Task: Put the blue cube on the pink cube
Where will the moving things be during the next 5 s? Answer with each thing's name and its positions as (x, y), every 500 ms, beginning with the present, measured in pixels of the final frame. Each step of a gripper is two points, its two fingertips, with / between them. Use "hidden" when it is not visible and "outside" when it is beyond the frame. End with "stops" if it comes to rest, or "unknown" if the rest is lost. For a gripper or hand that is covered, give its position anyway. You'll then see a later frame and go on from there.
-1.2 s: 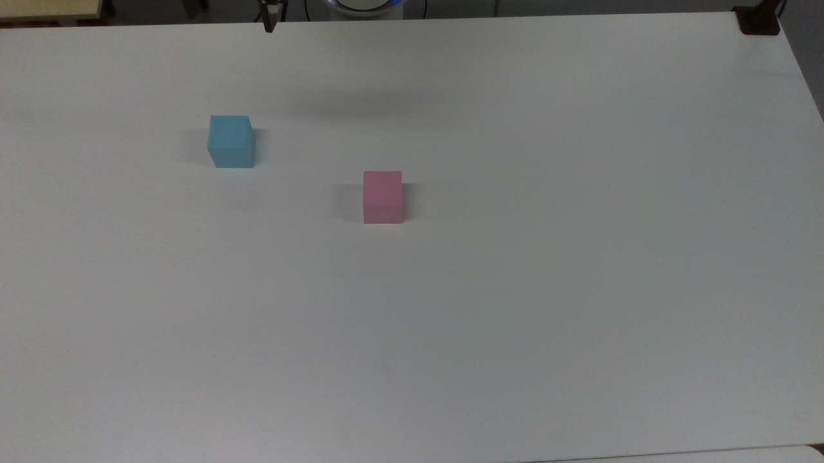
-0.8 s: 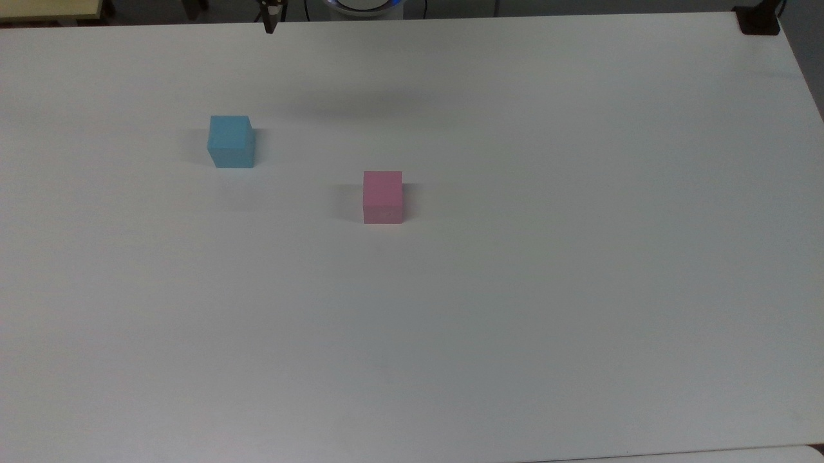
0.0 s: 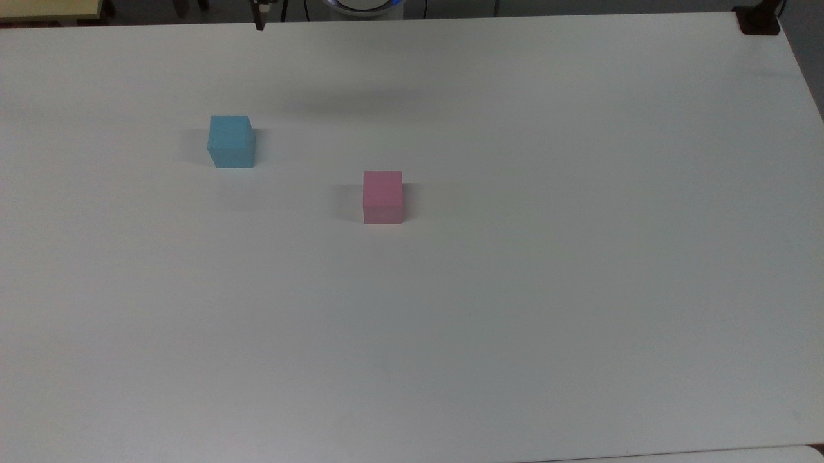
blue cube: (232, 141) (232, 141) (232, 141) (232, 141) (231, 142) (236, 142) (288, 133) (345, 158) (371, 174) (377, 178) (377, 179)
black robot gripper: (182, 17)/(260, 30) (184, 38)/(258, 42) (202, 98)/(266, 102) (199, 119)/(260, 123) (198, 132)/(255, 136) (214, 133)/(254, 137) (263, 122)/(310, 127) (323, 148)/(367, 152) (349, 165)/(393, 168) (354, 168)/(404, 173) (352, 166)/(415, 176)

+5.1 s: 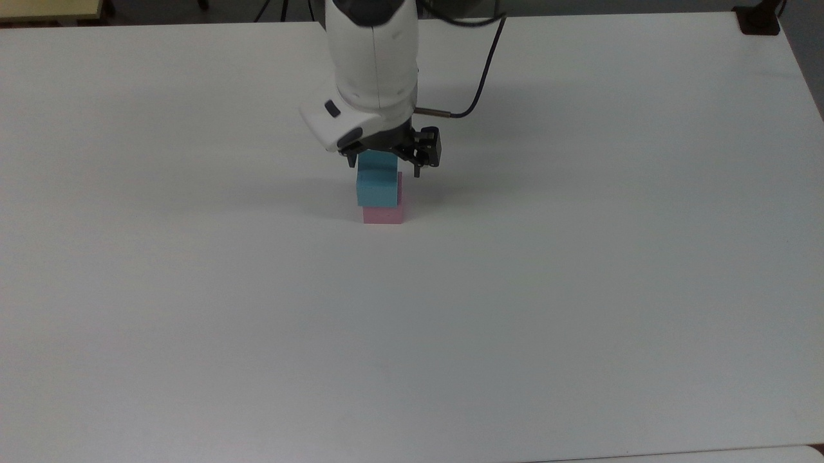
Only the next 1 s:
black robot gripper: (352, 166)/(417, 176) (290, 83)/(359, 101) (215, 36)/(289, 56)

